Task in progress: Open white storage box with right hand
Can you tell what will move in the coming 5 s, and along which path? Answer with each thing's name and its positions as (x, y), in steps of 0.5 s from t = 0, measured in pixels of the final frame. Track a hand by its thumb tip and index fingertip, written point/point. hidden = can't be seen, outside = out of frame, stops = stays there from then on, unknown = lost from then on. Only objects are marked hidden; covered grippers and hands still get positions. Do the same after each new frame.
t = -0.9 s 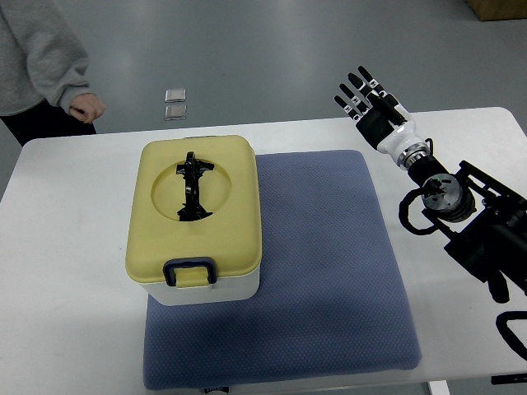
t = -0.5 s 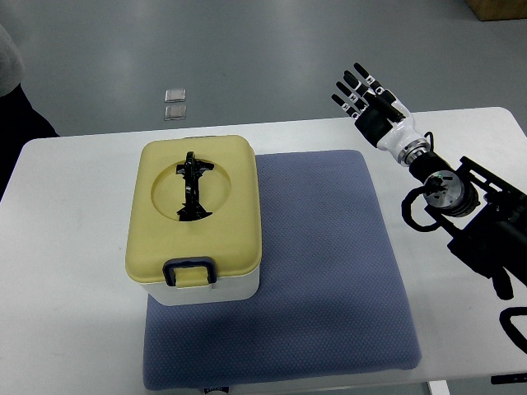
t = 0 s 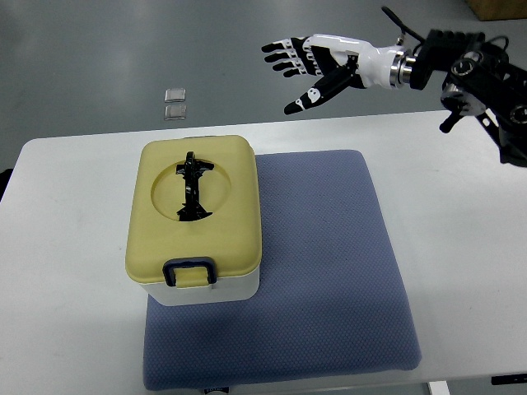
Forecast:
yellow lid with black handle: (195, 210) (195, 210) (195, 210) (195, 210) (195, 210) (192, 210) (189, 190) (261, 135) (374, 141) (361, 194) (334, 216)
white and black robot hand: (286, 111)/(263, 49) (229, 151)/(153, 103) (224, 165)/(151, 118) (219, 179)/(148, 133) (209, 181)/(151, 153) (196, 176)/(159, 167) (195, 145)/(171, 143) (271, 88)/(247, 84) (390, 99)/(368, 95) (376, 157)/(356, 156) (325, 186)/(307, 185)

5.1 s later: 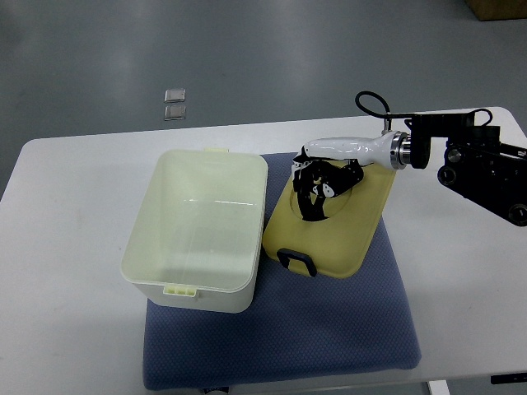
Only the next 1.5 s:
yellow lid with black handle: (329, 218) (328, 229) (326, 237) (326, 237)
white and black robot hand: (315, 189)/(297, 189) (343, 183)/(310, 156) (358, 157)/(325, 109) (327, 67)/(344, 28)

